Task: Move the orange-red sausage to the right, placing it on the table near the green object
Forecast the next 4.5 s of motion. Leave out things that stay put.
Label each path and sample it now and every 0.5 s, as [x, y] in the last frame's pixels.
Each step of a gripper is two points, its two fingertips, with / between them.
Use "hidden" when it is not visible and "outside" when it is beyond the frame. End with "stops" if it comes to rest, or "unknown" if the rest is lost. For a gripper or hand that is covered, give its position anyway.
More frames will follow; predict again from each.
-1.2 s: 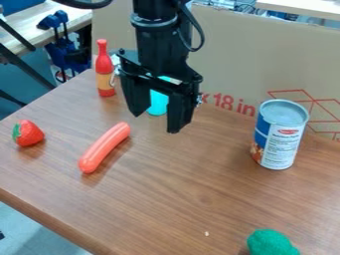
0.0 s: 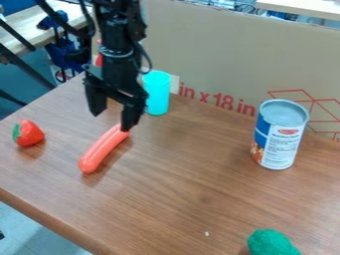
orange-red sausage: [104, 147] [104, 147] [106, 148] [106, 146] [131, 150] [165, 168] [204, 190] [211, 192] [192, 188] [192, 190]
black robot gripper: [97, 116]/[125, 131] [91, 131]/[118, 142] [93, 145]/[116, 154] [95, 149]/[115, 159] [121, 153]/[141, 164] [155, 171]/[175, 183] [194, 192]/[215, 205] [200, 194]/[222, 208] [181, 190]/[206, 204] [182, 186]/[212, 202]

